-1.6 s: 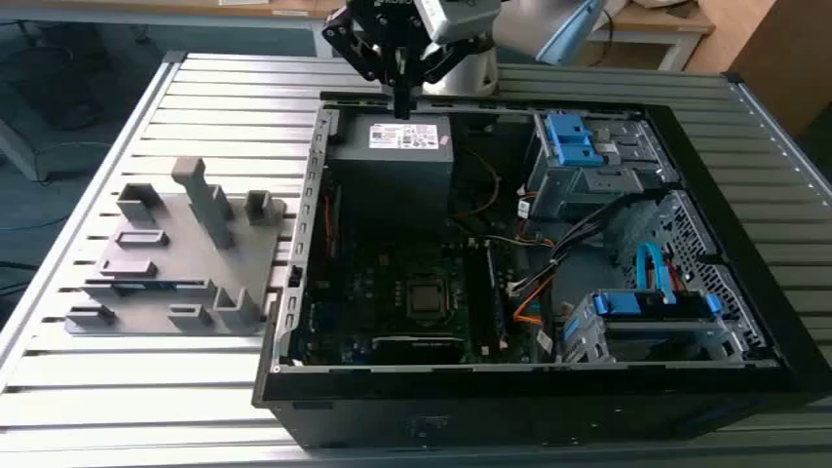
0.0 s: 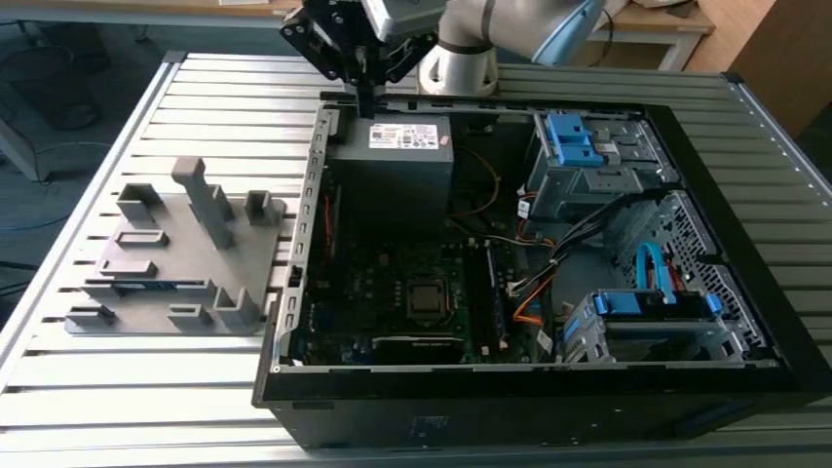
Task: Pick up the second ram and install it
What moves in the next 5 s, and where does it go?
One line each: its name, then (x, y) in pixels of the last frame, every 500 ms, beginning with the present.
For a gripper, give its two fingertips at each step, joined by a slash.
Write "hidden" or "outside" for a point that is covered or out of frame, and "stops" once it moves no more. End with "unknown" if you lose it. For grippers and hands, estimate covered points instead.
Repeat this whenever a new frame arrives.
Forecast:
gripper: (372, 113)/(372, 113) (353, 112)/(353, 112) (341, 112)/(341, 112) (331, 112)/(331, 112) (323, 112)/(323, 112) (315, 111)/(315, 111) (304, 111)/(303, 111) (293, 111)/(293, 111) (286, 111)/(286, 111) (280, 111)/(280, 111) (274, 112)/(273, 112)

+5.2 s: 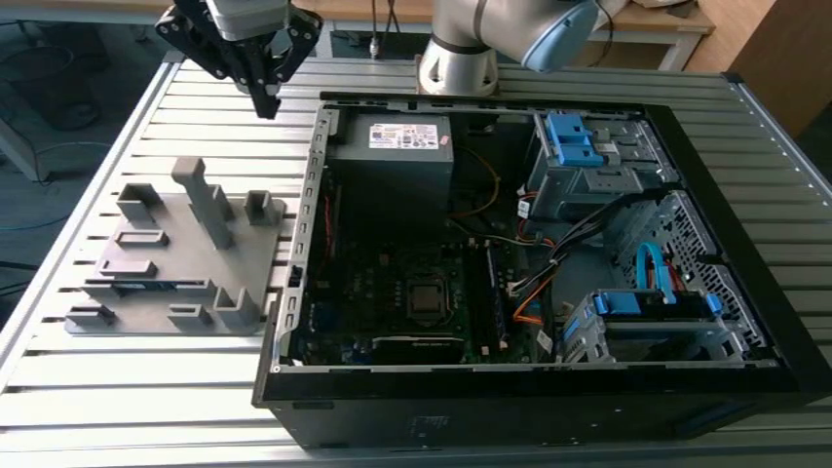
gripper: (271, 112)/(270, 112) (265, 113)/(264, 113) (259, 113)/(258, 113) (252, 114)/(252, 114) (246, 114)/(246, 114) (239, 115)/(239, 115) (231, 116)/(231, 116) (224, 118)/(224, 118) (216, 120)/(215, 120) (207, 127)/(207, 127) (199, 138)/(199, 138)

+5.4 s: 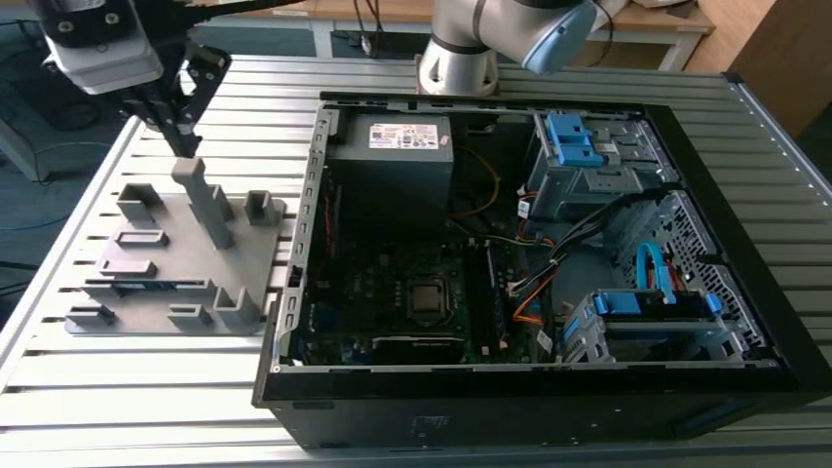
gripper: (191, 149)/(191, 149) (173, 154)/(173, 154) (150, 155)/(150, 155) (140, 160)/(140, 160) (136, 167)/(136, 167) (137, 174)/(136, 174) (138, 181)/(138, 181) (140, 187)/(139, 187) (140, 193)/(140, 193) (140, 199)/(140, 199) (141, 205)/(141, 205)

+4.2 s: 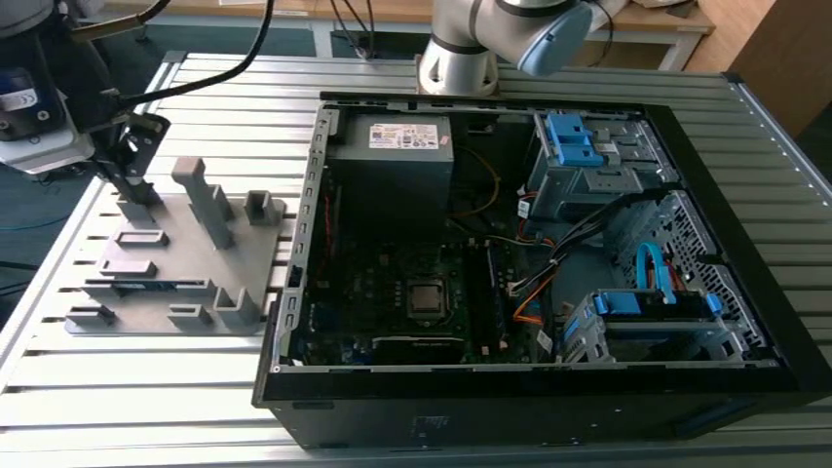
gripper: (140, 195)/(140, 195) (141, 201)/(140, 201) (142, 207)/(141, 207) (142, 212)/(142, 212) (143, 216)/(143, 216) (145, 222)/(145, 222) (147, 227)/(147, 227) (148, 231)/(148, 231) (150, 236)/(150, 236) (152, 241)/(152, 241) (155, 245)/(154, 245)

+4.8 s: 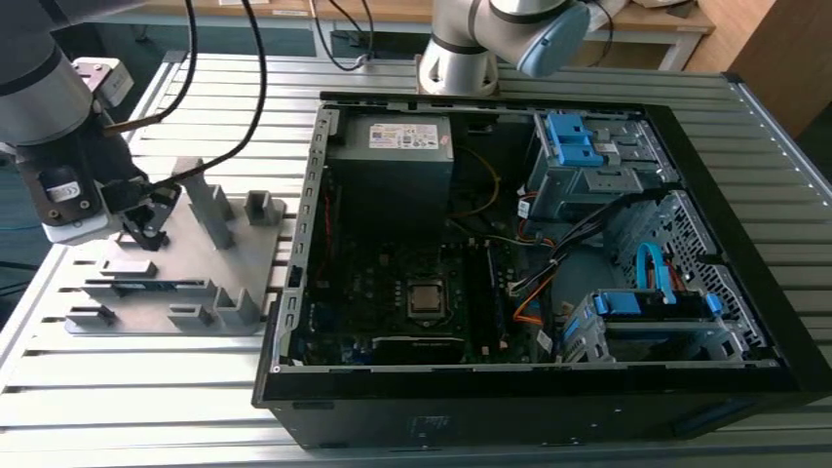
gripper: (153, 243)/(153, 243) (156, 247)/(156, 247) (158, 250)/(158, 250) (161, 254)/(161, 254) (164, 258)/(164, 258) (165, 261)/(165, 261) (153, 263)/(152, 263) (150, 268)/(150, 268) (148, 268)/(148, 268) (146, 267)/(146, 267) (144, 275)/(144, 275)

